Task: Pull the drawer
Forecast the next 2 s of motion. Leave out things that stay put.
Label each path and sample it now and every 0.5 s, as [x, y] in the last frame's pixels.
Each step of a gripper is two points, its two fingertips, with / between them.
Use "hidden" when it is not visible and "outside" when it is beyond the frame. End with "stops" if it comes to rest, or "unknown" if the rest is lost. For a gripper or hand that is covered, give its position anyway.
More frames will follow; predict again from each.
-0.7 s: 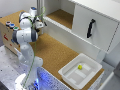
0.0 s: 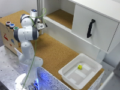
wooden drawer with black handle: [27, 32] [28, 33] [30, 34] [32, 35] [34, 37]
gripper: [33, 30]/[33, 30] [34, 31]/[34, 31] [37, 33]/[37, 33] [40, 35]/[40, 35] [43, 36]/[43, 36]

